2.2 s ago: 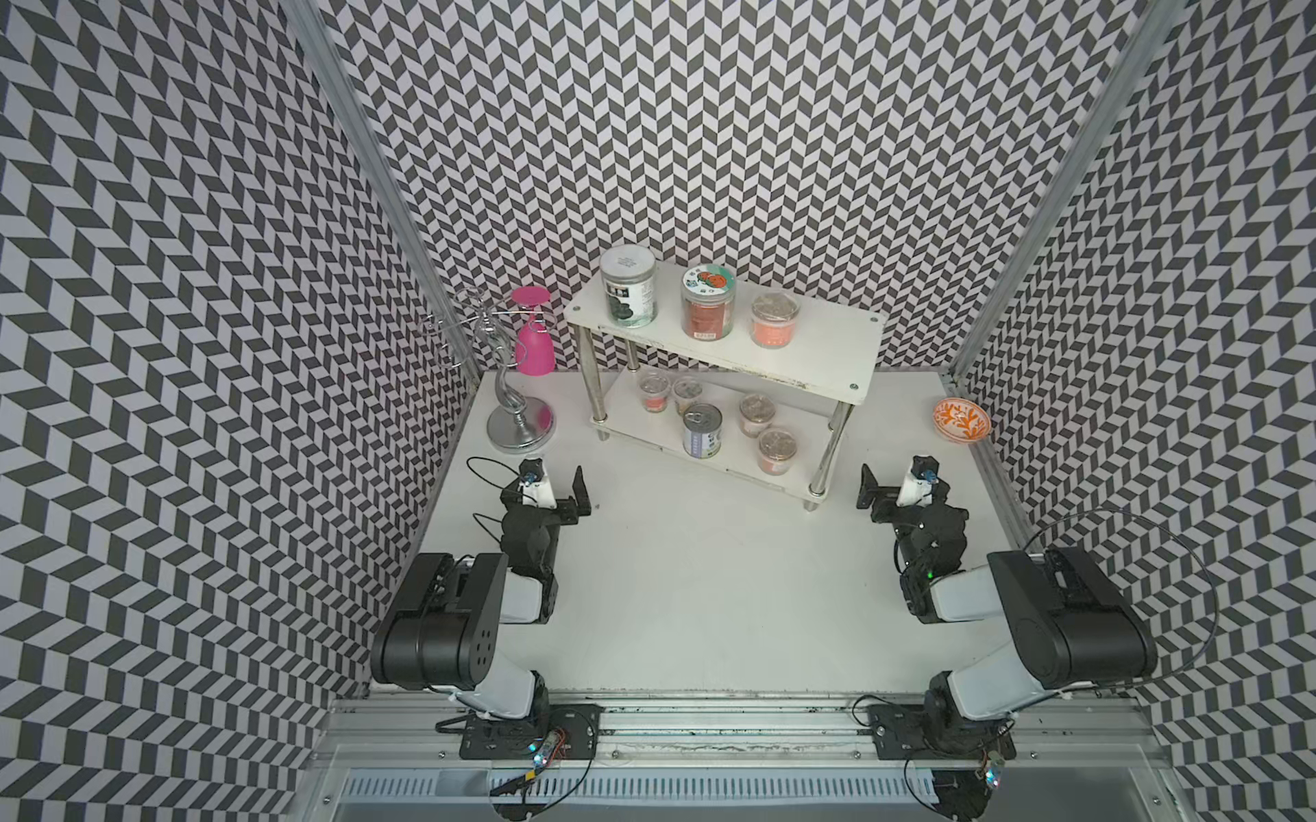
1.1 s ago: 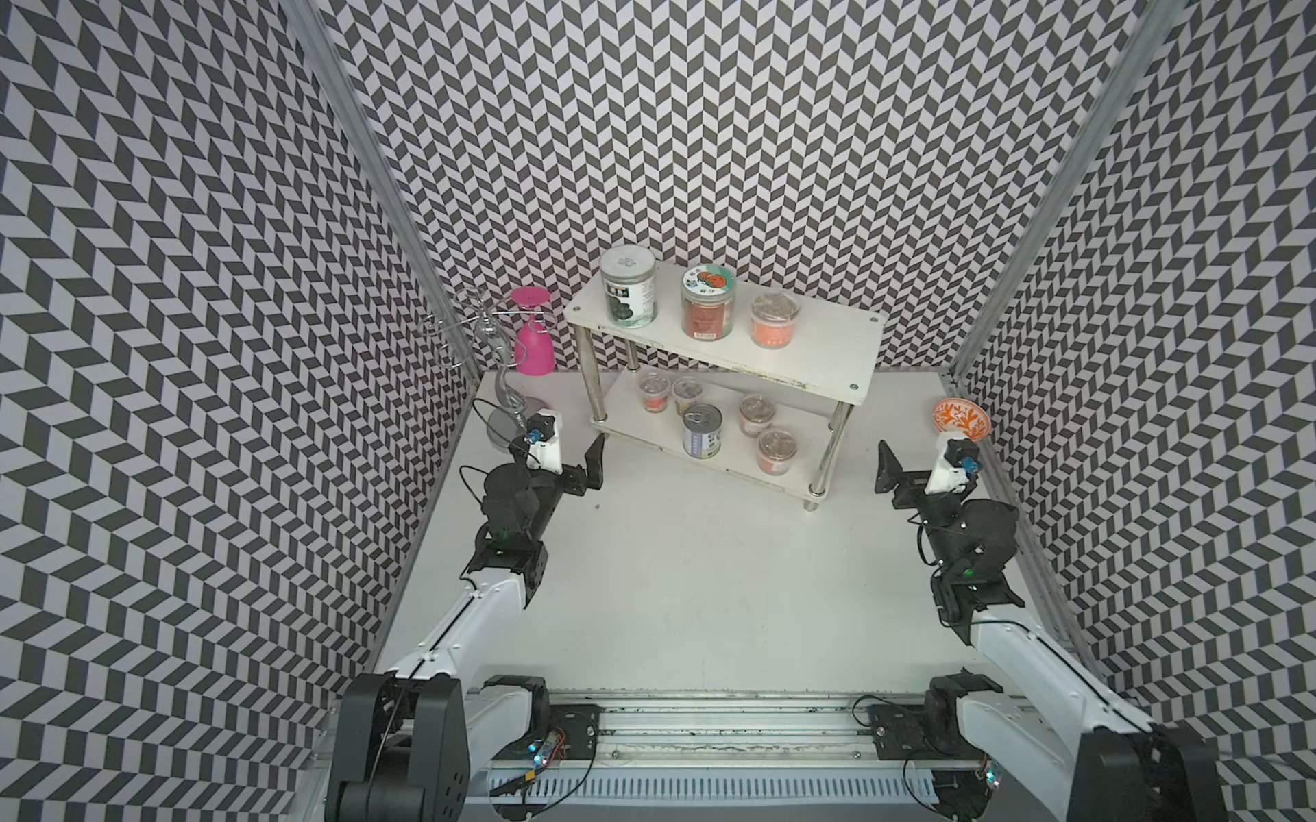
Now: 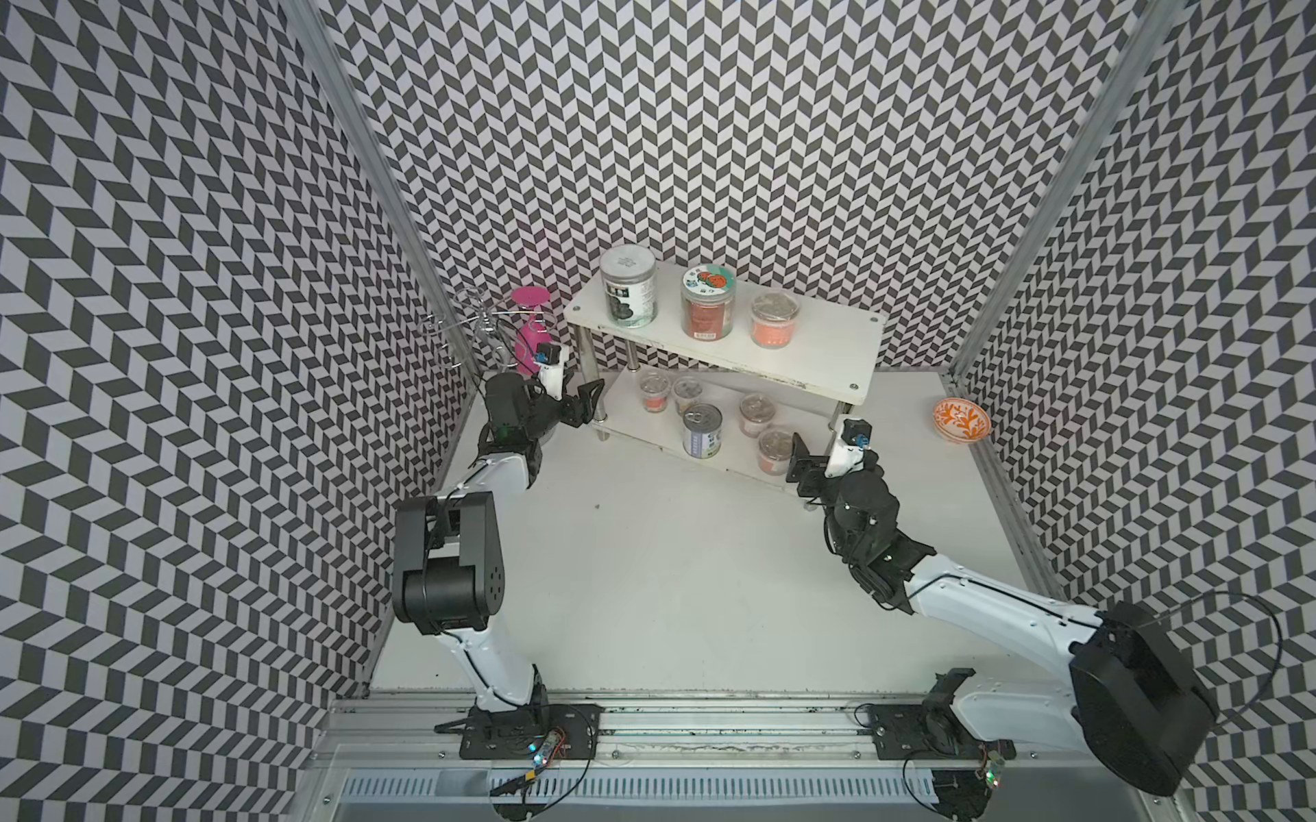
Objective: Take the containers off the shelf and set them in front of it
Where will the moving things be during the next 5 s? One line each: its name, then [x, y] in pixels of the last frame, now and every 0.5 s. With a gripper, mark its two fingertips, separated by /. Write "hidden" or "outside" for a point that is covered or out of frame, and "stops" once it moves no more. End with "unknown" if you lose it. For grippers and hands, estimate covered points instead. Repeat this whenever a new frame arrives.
robot's left gripper: [576, 371]/[605, 381] [590, 360]/[606, 366] [595, 366]/[602, 369] [597, 368]/[602, 371] [596, 402]/[601, 405] [588, 412]/[594, 414] [587, 406]/[595, 409] [573, 401]/[606, 414] [542, 412]/[593, 422] [557, 337]/[616, 354] [598, 297]/[654, 316]
robot's right gripper: [796, 435]/[844, 436] [819, 425]/[846, 428] [830, 420]/[842, 421] [839, 416]/[847, 416] [856, 409]/[863, 408] [842, 388]/[848, 386] [837, 395]/[853, 390] [837, 400]/[871, 389] [833, 421]/[879, 394] [807, 437]/[831, 393] [810, 427]/[837, 384]

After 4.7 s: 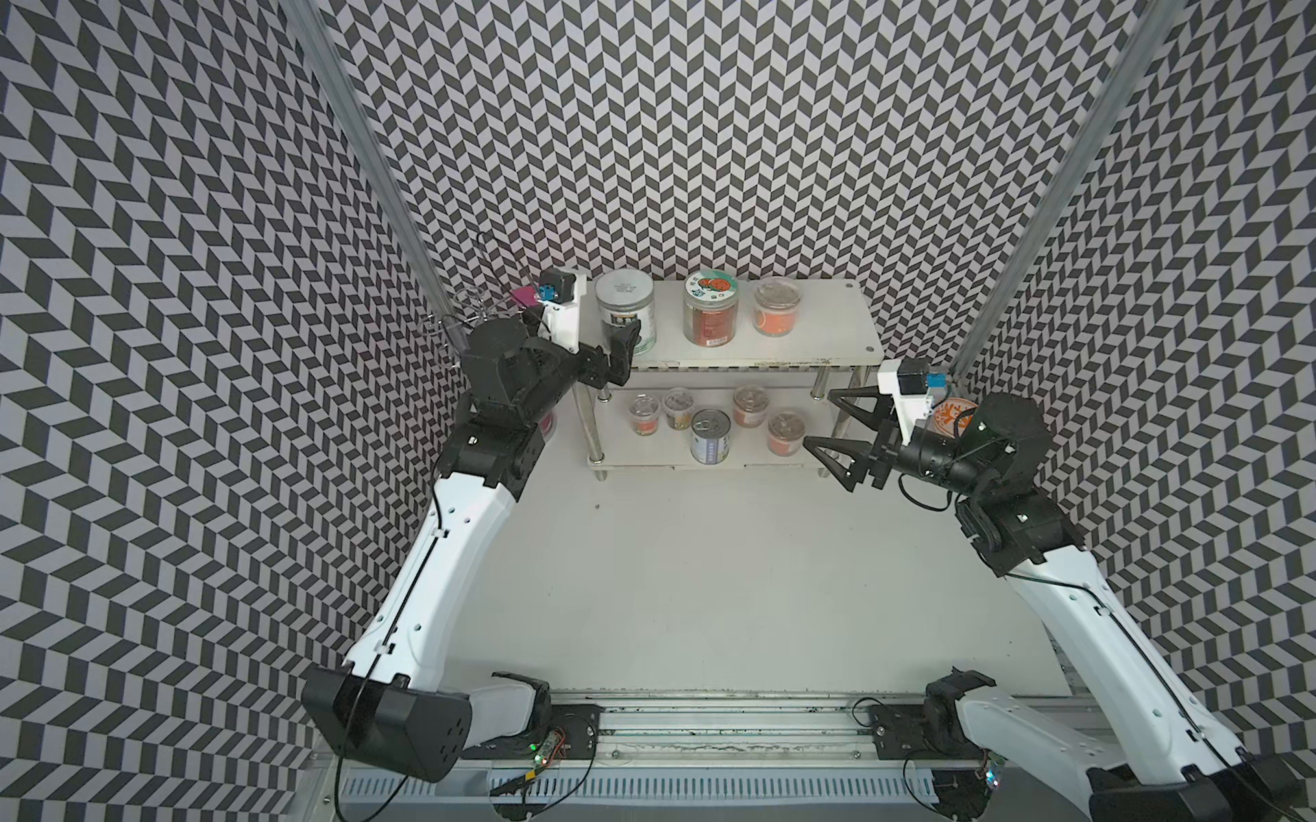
large jar with white lid: [625, 310] [629, 308] [633, 308] [632, 322] [639, 466] [618, 528] stops
robot's left gripper: [578, 303]/[637, 323] [602, 292]/[658, 310] [612, 290]/[660, 307] [605, 293]/[656, 312] [616, 449]/[665, 465] [594, 531]/[640, 536] [590, 528]/[635, 530] [596, 521]/[646, 523] [585, 502]/[639, 502] [622, 385]/[683, 403] [690, 313]/[745, 339]
robot's right gripper: [805, 439]/[829, 396] [814, 421]/[844, 377] [814, 421]/[846, 378] [814, 420]/[847, 376] [805, 436]/[832, 391] stops

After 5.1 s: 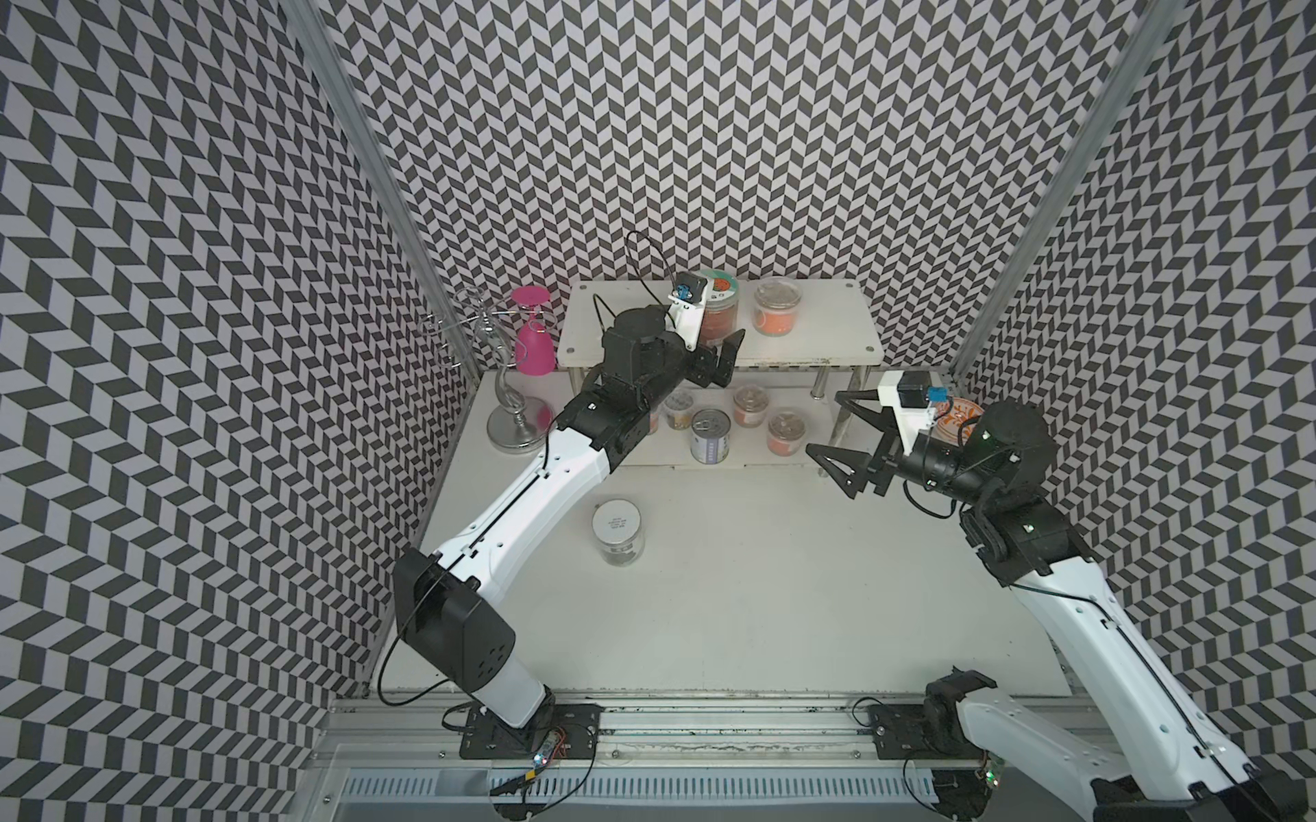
jar with colourful picture lid: [711, 306] [714, 306] [717, 351] [722, 452] [709, 549] stops
robot's left gripper: [685, 307]/[741, 331] [696, 284]/[746, 305] [692, 294]/[738, 314] [706, 428]/[755, 459] [689, 530]/[732, 552] [688, 522]/[730, 539] [689, 518]/[736, 538] [694, 502]/[742, 522] [712, 407]/[767, 437] [743, 310]/[796, 344] [749, 289]/[800, 315]

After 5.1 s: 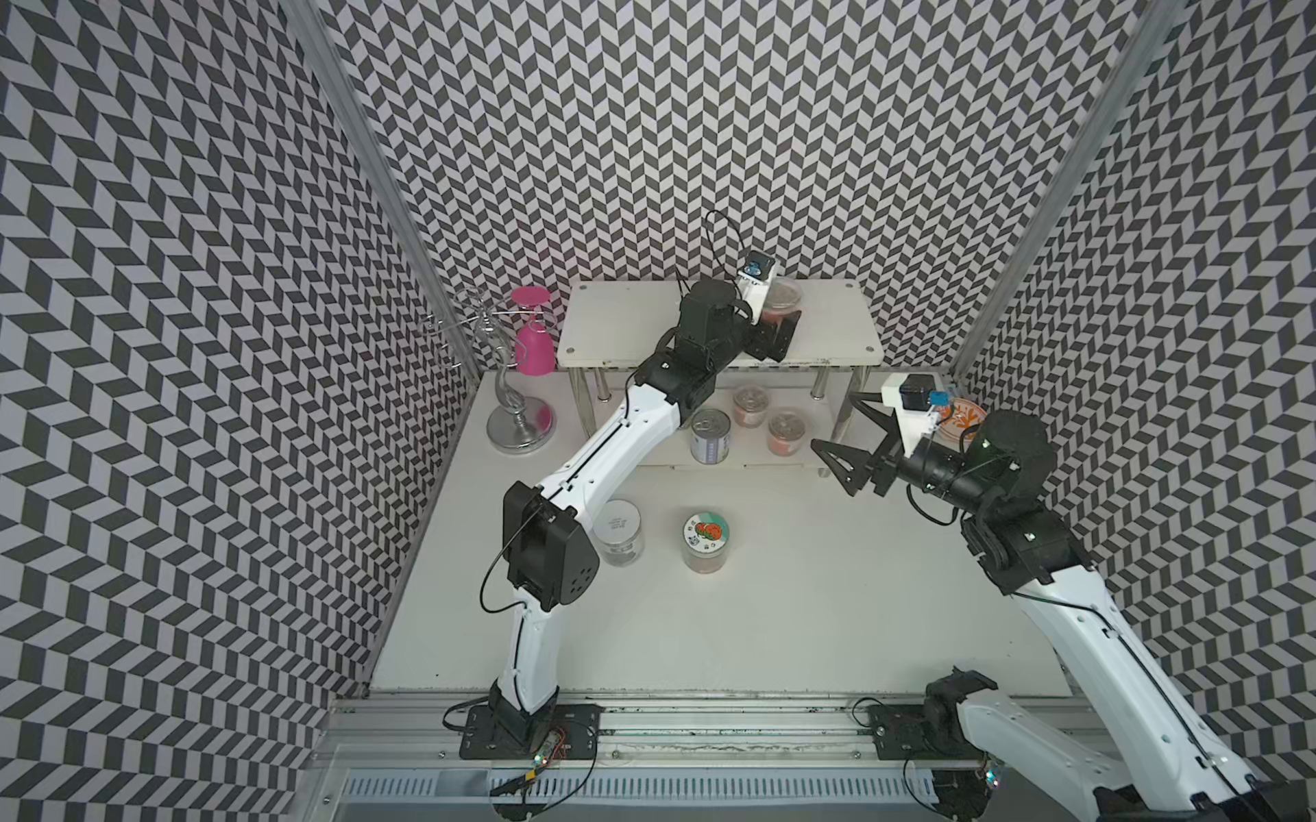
clear tub with orange contents: [775, 308] [775, 308] [775, 310] [775, 393] [775, 481] [773, 540] [783, 552] stops
robot's left gripper: [749, 287]/[799, 313] [757, 292]/[797, 313] [759, 293]/[795, 313] [747, 302]/[786, 325] [752, 450]/[791, 479] [757, 521]/[794, 548] [768, 539]/[804, 563] [774, 539]/[809, 562] [766, 538]/[807, 561] [763, 535]/[810, 563] [756, 560]/[803, 597]
robot's right gripper: [813, 441]/[848, 398] [814, 440]/[849, 397] [814, 440]/[850, 396] [815, 439]/[851, 395] [830, 445]/[873, 401] [837, 454]/[883, 414] [845, 443]/[898, 408] [848, 442]/[902, 408] [848, 442]/[903, 408] [848, 442]/[902, 409] [837, 453]/[886, 419]

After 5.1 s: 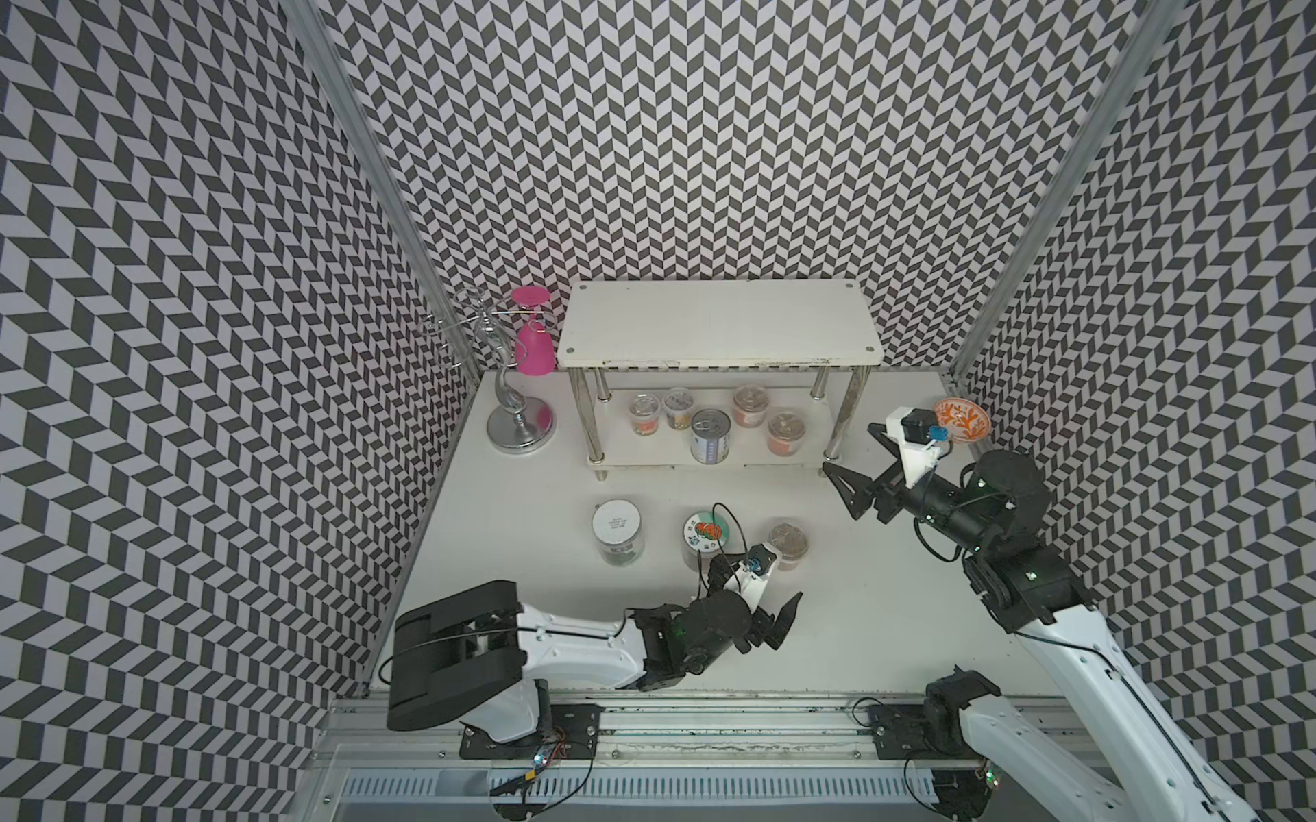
silver tin can: [709, 436] [709, 436] [709, 436] [709, 437] [707, 438] [745, 461] [822, 492] [851, 515] [843, 530] stops
robot's left gripper: [751, 556]/[799, 594] [692, 527]/[743, 556] [665, 523]/[716, 548] [666, 528]/[715, 553] stops
robot's right gripper: [823, 465]/[866, 429] [735, 491]/[771, 461] [696, 457]/[735, 437] [687, 441]/[728, 427] [693, 440]/[721, 429] [722, 459]/[750, 441] [825, 504]/[860, 496] [830, 510]/[864, 512] [827, 531]/[863, 535] stops

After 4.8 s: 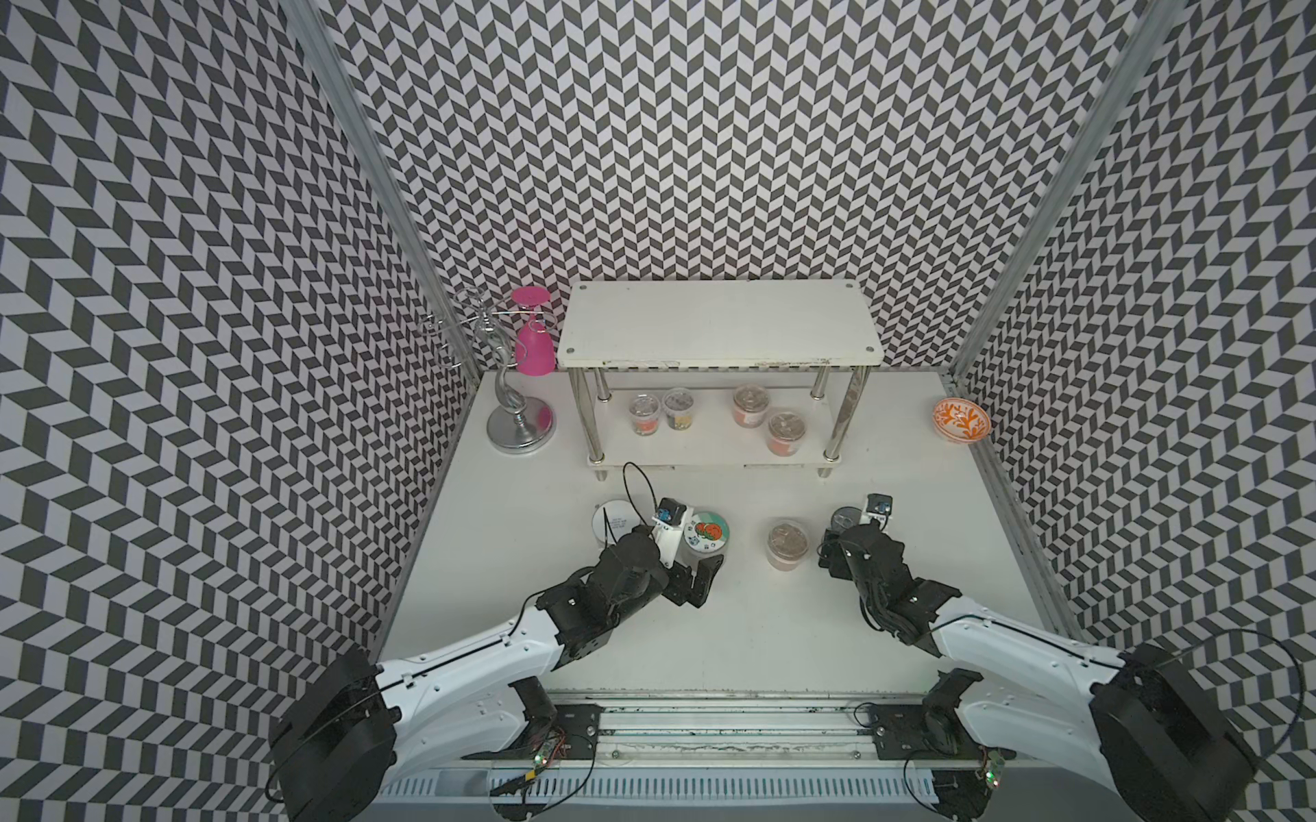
robot's left gripper: [675, 531]/[721, 557] [663, 517]/[710, 541] [632, 470]/[682, 485] [628, 457]/[678, 458] [627, 435]/[674, 430] [623, 419]/[668, 414] [624, 414]/[667, 410] [627, 412]/[662, 412] [631, 412]/[662, 413] [630, 417]/[661, 418] [646, 432]/[678, 436]
robot's right gripper: [827, 531]/[873, 540] [822, 511]/[876, 519] [820, 496]/[878, 482] [796, 505]/[847, 477] [796, 501]/[848, 474] [811, 488]/[864, 465] stops

